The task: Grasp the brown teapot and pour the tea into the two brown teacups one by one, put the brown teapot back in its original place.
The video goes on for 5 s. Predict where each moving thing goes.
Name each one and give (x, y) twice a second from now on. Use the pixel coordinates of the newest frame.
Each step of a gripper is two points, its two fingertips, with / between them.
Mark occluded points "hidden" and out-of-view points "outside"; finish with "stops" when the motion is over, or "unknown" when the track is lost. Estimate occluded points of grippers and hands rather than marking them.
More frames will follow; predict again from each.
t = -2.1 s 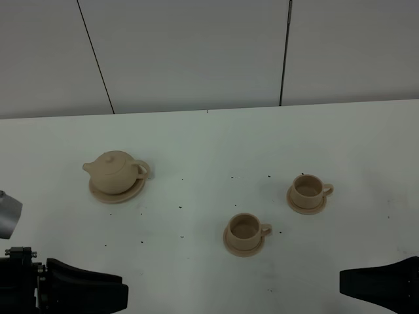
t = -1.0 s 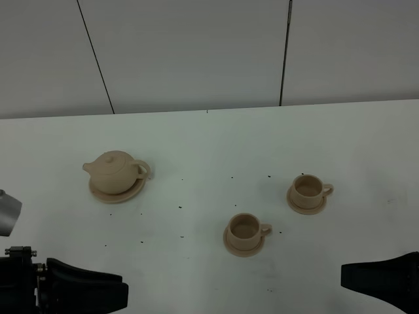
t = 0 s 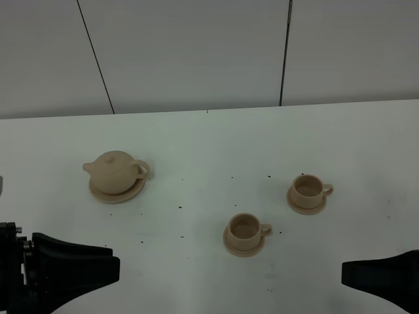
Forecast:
left gripper: (119, 270)/(112, 258) (118, 269)/(110, 258) (116, 268)/(107, 258) (116, 266)/(107, 256) (113, 260)/(105, 251) (113, 258)/(104, 249) (113, 256)/(103, 248) (101, 206)/(96, 199) (90, 155)/(88, 150) (115, 174)/(116, 167) (141, 192)/(145, 184)
right gripper: (342, 275)/(345, 270) (347, 264)/(353, 258) (352, 253)/(361, 247) outside outside outside outside outside outside outside outside

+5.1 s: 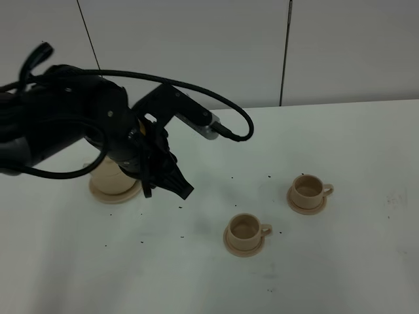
left gripper: (147, 197)/(152, 188) (160, 194)/(165, 188) (166, 187)/(171, 184) (150, 169)/(160, 169) (134, 151)/(148, 154) (138, 156)/(152, 159) (142, 160)/(156, 164) (141, 168)/(155, 172) (138, 175)/(152, 179) (134, 176)/(147, 181) (125, 179)/(139, 184)

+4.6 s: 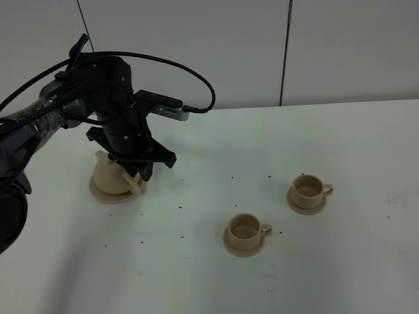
left gripper: (132, 176)/(146, 181) (123, 180)/(137, 185) (120, 178)/(134, 184) (122, 178)/(135, 183) (124, 177)/(137, 183) (128, 180)/(141, 186) (129, 182)/(142, 187) (120, 189)/(136, 189) (107, 195)/(124, 193) (95, 194)/(112, 192) (95, 197)/(114, 195)

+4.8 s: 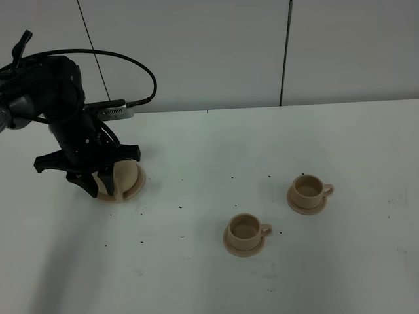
left gripper: (94, 197)/(111, 195) (97, 198)/(120, 195) (98, 193)/(122, 190) (101, 197)/(124, 194) (103, 197)/(127, 194) (105, 196)/(129, 192) (107, 195)/(127, 192) (109, 194)/(124, 191) (112, 192)/(121, 190) (108, 187)/(117, 186) (104, 186)/(113, 185)

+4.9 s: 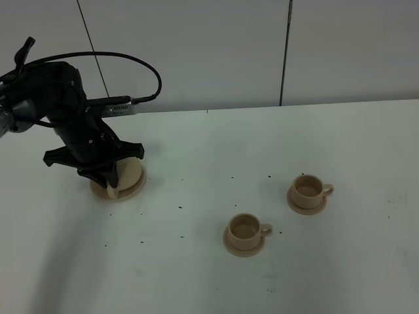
brown teapot: (118, 169) (117, 160) (124, 154) (157, 153) (185, 157) (198, 160) (222, 154) (248, 154) (263, 159) (263, 162) (263, 166)
left gripper: (105, 188)/(115, 187) (101, 179)/(110, 179) (104, 173)/(110, 171) (128, 173)/(136, 167) (149, 176)/(160, 168) (160, 178)/(172, 168) (184, 168)/(194, 160) (211, 163)/(219, 157) (227, 165)/(235, 159) (228, 166)/(236, 160) (229, 168)/(236, 162)

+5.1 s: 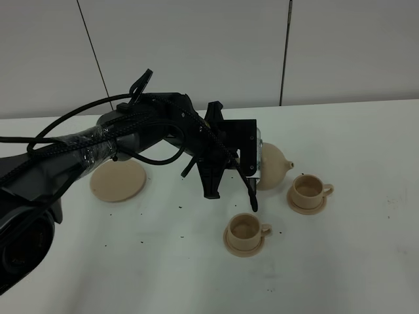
brown teapot: (263, 166) (265, 164) (270, 162) (270, 162) (268, 157) (278, 154) (280, 155) (283, 155) stops
left gripper: (229, 168)/(236, 162) (233, 165)/(240, 159) (238, 162)/(245, 156) (238, 160)/(245, 154) (237, 154)/(244, 148) (249, 148)/(256, 142) (251, 147)/(258, 141) (257, 142)/(263, 137) (258, 140)/(264, 135) (258, 138)/(265, 133) (260, 136)/(266, 131)

